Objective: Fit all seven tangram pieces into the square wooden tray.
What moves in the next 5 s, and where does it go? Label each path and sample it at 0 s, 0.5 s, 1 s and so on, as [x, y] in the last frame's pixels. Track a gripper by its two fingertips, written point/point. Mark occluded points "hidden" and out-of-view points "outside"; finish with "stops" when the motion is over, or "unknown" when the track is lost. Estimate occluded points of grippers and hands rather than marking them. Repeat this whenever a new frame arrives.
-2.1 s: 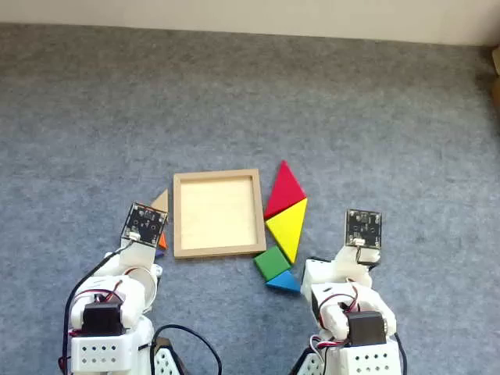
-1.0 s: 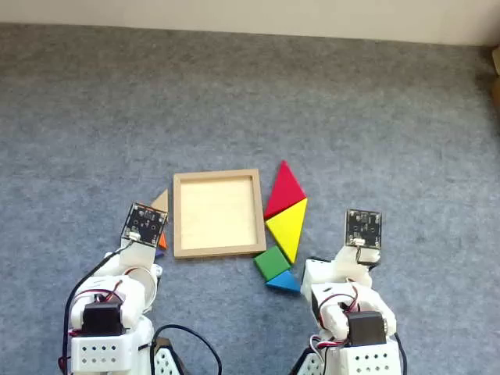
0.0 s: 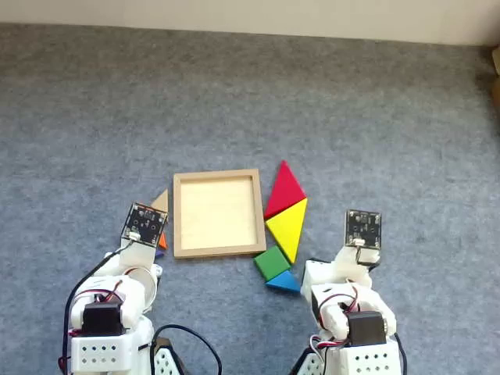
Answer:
yellow large triangle: [289, 227] [289, 227] [289, 227] [289, 227] [289, 227] [289, 227] [289, 227] [292, 227] [305, 228] stops
right gripper: [325, 267]/[330, 267] [332, 254]/[337, 255] [343, 223]/[348, 223] [358, 211]/[362, 210] [343, 217]/[347, 216] [306, 220]/[311, 220] [285, 218]/[290, 217] [288, 226]/[294, 226] [306, 229]/[312, 228] [311, 219]/[319, 220] [302, 221]/[323, 223]

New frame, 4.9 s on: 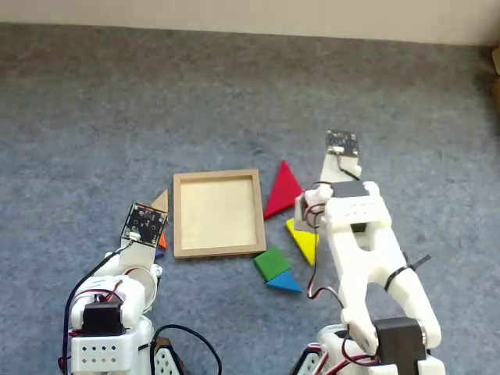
yellow large triangle: [308, 228] [308, 228] [308, 228] [307, 227] [306, 225] [306, 225] [324, 229] [331, 231] [330, 230] stops
right gripper: [306, 219]/[324, 221] [287, 228]/[318, 230] [283, 235]/[321, 233] [286, 229]/[321, 230] [289, 221]/[319, 223] [290, 222]/[318, 221] [307, 224]/[334, 218] [313, 230]/[341, 217] [308, 227]/[341, 216] [301, 223]/[340, 214] [306, 219]/[342, 216]

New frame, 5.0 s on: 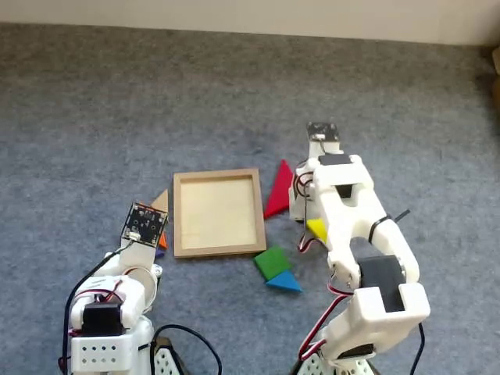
yellow large triangle: [329, 227] [330, 227] [329, 227] [329, 228] [332, 229] [336, 230] hidden [243, 201] [242, 205] [236, 209] [241, 209]
right gripper: [306, 219]/[342, 216] [303, 225]/[342, 220] [302, 226]/[342, 222] [304, 225]/[342, 220] [312, 223]/[343, 218] [308, 219]/[337, 214] [275, 206]/[304, 198] [243, 203]/[270, 192] [228, 207]/[255, 195] [223, 209]/[250, 199] [228, 210]/[255, 200]

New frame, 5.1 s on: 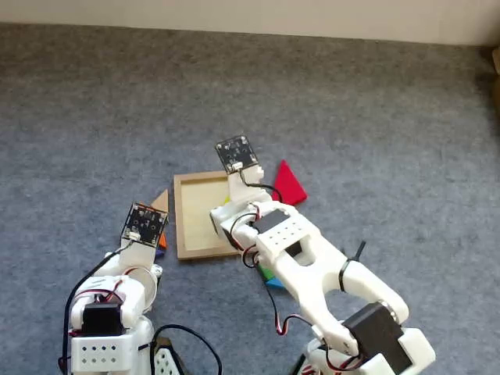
right gripper: [230, 210]/[256, 200] [232, 210]/[260, 200] [237, 209]/[268, 199] [249, 208]/[279, 198] [276, 201]/[306, 200] [278, 190]/[308, 191] [276, 186]/[306, 187] [275, 185]/[306, 185] [272, 186]/[306, 186] [270, 196]/[306, 194] [268, 200]/[305, 198]

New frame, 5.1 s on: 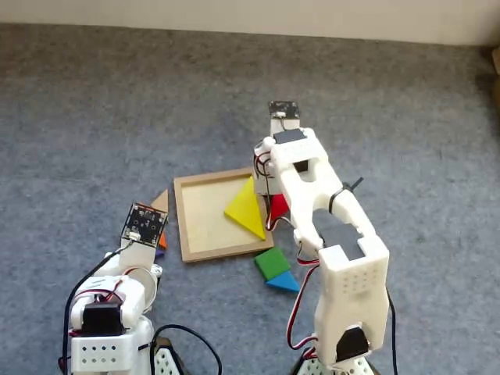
right gripper: [268, 200]/[305, 198] [269, 200]/[305, 198] [271, 198]/[305, 196] [273, 192]/[303, 188] [271, 194]/[300, 185] [270, 198]/[297, 187] [271, 196]/[300, 189] [269, 193]/[302, 189] [270, 198]/[305, 193] [273, 201]/[307, 196] [276, 195]/[308, 189]

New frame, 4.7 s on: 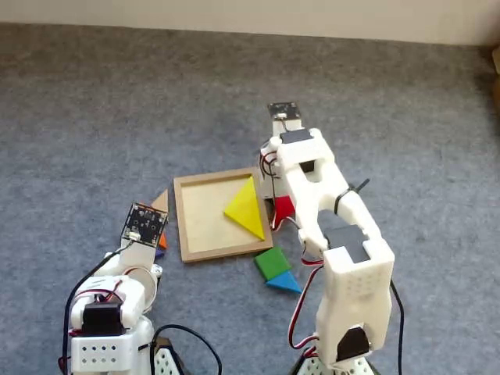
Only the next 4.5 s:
red large triangle: [291, 198] [293, 193] [297, 191] [302, 192] [302, 193] [305, 193] [307, 191] stops
right gripper: [273, 201]/[307, 195] [278, 191]/[309, 184] [278, 186]/[309, 177] [276, 184]/[310, 185] [279, 193]/[314, 205] [288, 190]/[321, 206] [290, 190]/[324, 202] [292, 191]/[326, 198] stops

